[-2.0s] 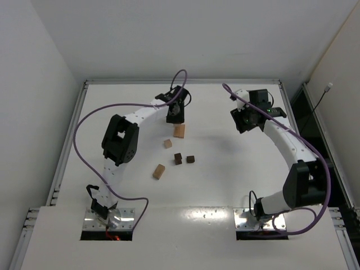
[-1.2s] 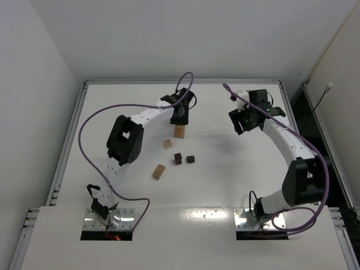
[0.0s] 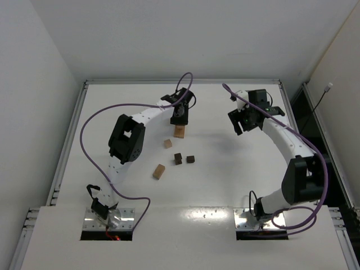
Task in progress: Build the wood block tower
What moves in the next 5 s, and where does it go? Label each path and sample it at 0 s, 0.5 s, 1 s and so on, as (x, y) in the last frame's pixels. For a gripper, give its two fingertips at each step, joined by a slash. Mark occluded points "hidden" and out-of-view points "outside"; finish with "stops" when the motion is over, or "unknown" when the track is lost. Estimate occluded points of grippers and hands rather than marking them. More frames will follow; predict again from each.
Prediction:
small light wood cube: (168, 144) (168, 144) (168, 144) (168, 144) (168, 144) (168, 144) (168, 144) (171, 142) (175, 140) (178, 137) (178, 138)
robot's left gripper: (179, 124)/(183, 125) (176, 126)/(186, 127) (171, 127)/(188, 128) (160, 120)/(177, 121) (161, 141)/(172, 147) (164, 140)/(172, 147) (166, 141)/(172, 147) (170, 138)/(173, 141) (174, 140)/(178, 141) (179, 135)/(183, 136) (178, 136)/(182, 137)

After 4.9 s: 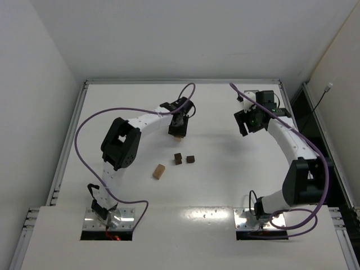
small light wood cube: (178, 138) (178, 137) (177, 137) (178, 132) (179, 131) (179, 132) (178, 132) (179, 132) (180, 131) (181, 131) hidden
robot's left gripper: (178, 136)/(182, 137) (178, 136)/(182, 136) (178, 135)/(181, 135) (179, 131)/(182, 131) (179, 130)/(182, 130) (178, 130)/(181, 131) (177, 131)/(181, 131) (178, 130)/(182, 131) (180, 129)/(184, 129) (179, 129)/(183, 129) (169, 136)/(184, 139)

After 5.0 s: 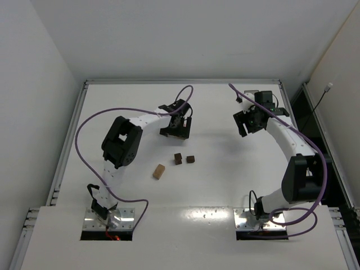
long light wood block: (159, 172) (159, 172) (159, 172) hidden (159, 172) (159, 172) (159, 172) (159, 172) (164, 129) (182, 118) (184, 115)
robot's left gripper: (169, 136)/(185, 138) (169, 106)/(189, 110) (108, 117)/(127, 111) (97, 123)/(113, 114) (99, 127)/(113, 117) (99, 127)/(113, 117) (100, 129)/(113, 118) stops
robot's right gripper: (240, 133)/(251, 127) (239, 132)/(249, 127) (189, 166)/(187, 153) (166, 174)/(158, 167) (164, 176)/(156, 171) (164, 176)/(156, 171) (162, 173)/(154, 169) (162, 172)/(158, 170) (165, 132)/(167, 128) (179, 115)/(183, 115) (181, 115)/(185, 116)

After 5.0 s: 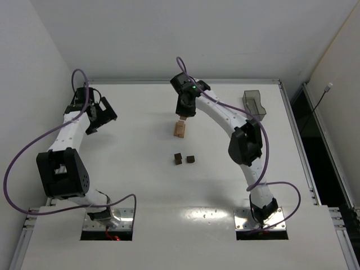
long light wood block: (184, 114) (180, 120) (180, 122) stops
robot's left gripper: (99, 129)/(115, 119) (99, 130)/(116, 119) (99, 129)/(116, 119) (100, 129)/(117, 119) (101, 129)/(117, 119) (101, 129)/(117, 119) (101, 129)/(118, 119) (135, 142)/(150, 145) (155, 159)/(164, 172) (164, 163)/(173, 173) (167, 159)/(176, 168)
robot's right gripper: (181, 115)/(185, 115) (176, 121)/(180, 121) (177, 123)/(182, 124) (179, 124)/(183, 125) (179, 125)/(183, 126) (178, 125)/(184, 126) (171, 123)/(189, 122) (211, 117)/(228, 106) (231, 126)/(249, 113) stops

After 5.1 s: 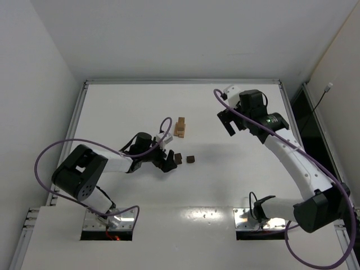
long dark wood block: (178, 159) (178, 158) (181, 151) (192, 129) (199, 160) (199, 170) (200, 169) (197, 170) stops
robot's left gripper: (168, 158)/(177, 167) (176, 159)/(182, 167) (177, 160)/(180, 162) (190, 127)/(192, 130) (194, 166)/(196, 169) (194, 172)/(196, 175) (194, 172)/(196, 175) (194, 171)/(198, 178) (196, 162)/(205, 175) (185, 114)/(201, 124) (127, 99)/(147, 99)
robot's right gripper: (229, 125)/(246, 113) (228, 125)/(245, 113) (227, 126)/(244, 113) (225, 128)/(241, 115) (250, 124)/(272, 114) (267, 120)/(293, 114) (265, 123)/(291, 116) (263, 123)/(288, 116) (262, 124)/(287, 116) (251, 131)/(271, 118) (217, 152)/(214, 139)

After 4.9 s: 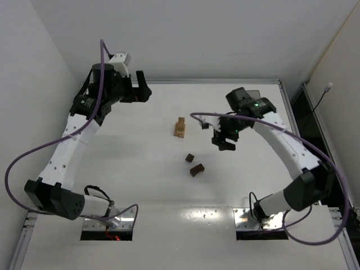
long dark wood block: (197, 170) (197, 170) (197, 170) (197, 170) (197, 170) (197, 170) (197, 170) (197, 170) (197, 170) (197, 170) (199, 151)
robot's left gripper: (132, 91)/(151, 92) (119, 112)/(136, 109) (120, 115)/(135, 110) (121, 117)/(136, 111) (123, 117)/(137, 111) (124, 117)/(138, 111) (124, 117)/(138, 110) (124, 116)/(138, 110) (125, 116)/(138, 110) (125, 116)/(139, 110) (115, 126)/(131, 118)
robot's right gripper: (219, 149)/(219, 135) (209, 158)/(203, 147) (199, 171)/(193, 163) (195, 170)/(190, 162) (197, 171)/(192, 163) (198, 176)/(193, 169) (196, 173)/(192, 166) (197, 173)/(193, 166) (198, 174)/(193, 167) (198, 173)/(196, 170) (195, 154)/(196, 150)

